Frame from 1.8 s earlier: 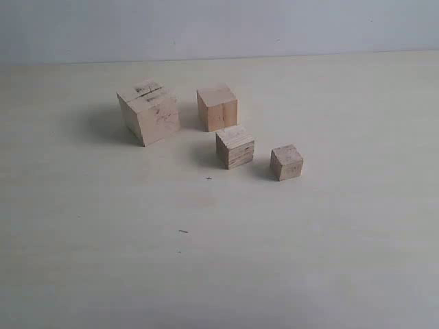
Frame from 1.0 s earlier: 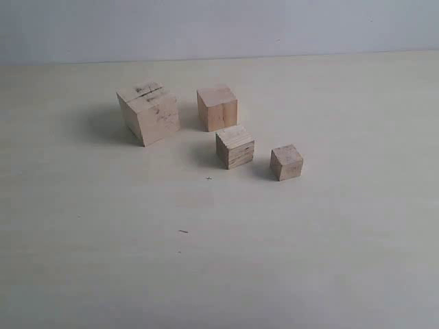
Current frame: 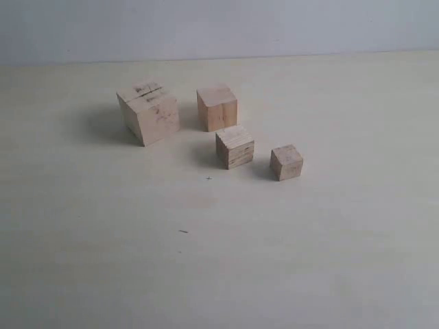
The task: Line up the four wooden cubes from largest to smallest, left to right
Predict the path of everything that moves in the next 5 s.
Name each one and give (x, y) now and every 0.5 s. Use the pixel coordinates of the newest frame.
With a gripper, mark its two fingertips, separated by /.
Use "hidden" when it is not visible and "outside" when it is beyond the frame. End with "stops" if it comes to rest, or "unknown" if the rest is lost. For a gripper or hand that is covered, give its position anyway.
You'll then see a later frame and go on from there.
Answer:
largest wooden cube: (149, 112) (149, 112) (149, 112) (154, 97) (145, 104) (120, 147) (116, 181) (109, 182) (113, 184) (120, 184) (120, 184)
robot's right gripper: outside (207, 77)/(231, 74) (118, 103)/(168, 83) (138, 130)/(173, 108) (119, 50)/(160, 24) (105, 160)/(123, 124) (106, 193)/(121, 160) (95, 201)/(111, 160) (115, 208)/(127, 166) (102, 162)/(127, 108) (186, 55)/(247, 32)

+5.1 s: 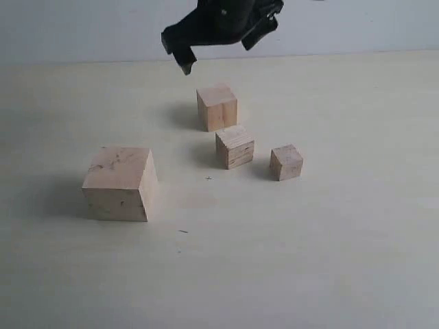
second-largest wooden cube: (217, 108) (217, 108) (220, 106) (215, 70) (195, 110) (178, 184) (170, 195) (165, 189) (163, 186) (163, 183) (164, 180)
robot's right gripper: (185, 70)/(243, 49) (190, 103)/(239, 86) (192, 107)/(238, 99) (206, 66)/(240, 56) (177, 131)/(198, 110) (177, 226)/(184, 191) (167, 214)/(172, 178) (160, 209)/(165, 173) (160, 207)/(165, 171) (162, 211)/(168, 170) (134, 144)/(154, 100)

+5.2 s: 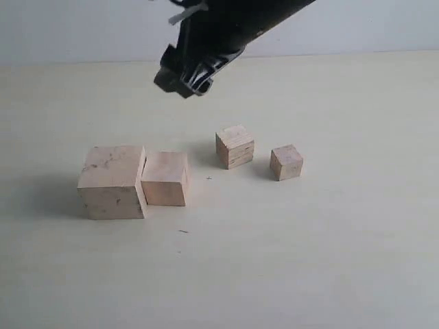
small striped wooden cube: (235, 147) (235, 147) (239, 149) (229, 160) (216, 174) (204, 184) (200, 180) stops
robot's right gripper: (161, 85)/(191, 41) (211, 140)/(252, 124) (220, 150)/(246, 137) (219, 91)/(248, 71) (208, 183)/(222, 154) (201, 206)/(205, 174) (198, 200)/(199, 168) (197, 197)/(198, 165) (200, 209)/(201, 166) (220, 124)/(227, 110) (232, 182)/(232, 182)

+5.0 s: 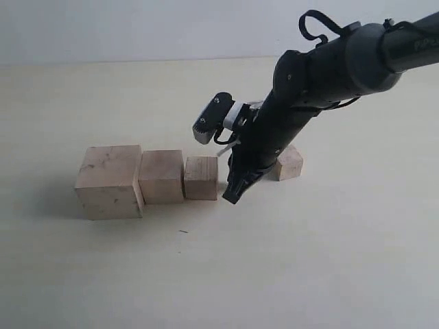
small striped wooden cube: (201, 178) (195, 178) stops
smallest wooden cube: (287, 162) (287, 162) (287, 162) (287, 162) (287, 162) (284, 157) (240, 161) (234, 182) (227, 181) (221, 181) (223, 182)
robot's right gripper: (233, 182)/(233, 182) (218, 182)/(218, 182) (246, 128)/(246, 128) (305, 149)/(307, 149) (275, 151)/(315, 143) (270, 162)/(295, 156) (240, 169)/(243, 145) (236, 196)/(236, 172) (231, 195)/(230, 170) (223, 195)/(223, 171) (225, 199)/(224, 170)

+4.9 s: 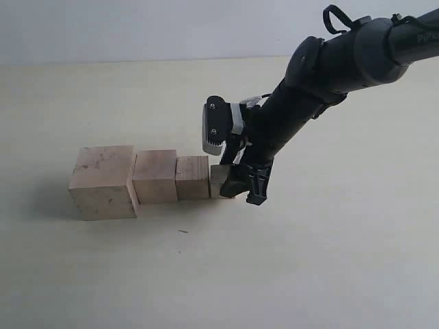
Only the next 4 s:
robot's right gripper: (224, 196)/(223, 170) (221, 193)/(221, 155) (240, 151)/(242, 147) (239, 184)/(239, 184) (260, 142)/(260, 142) (369, 130)/(370, 130) outside outside outside

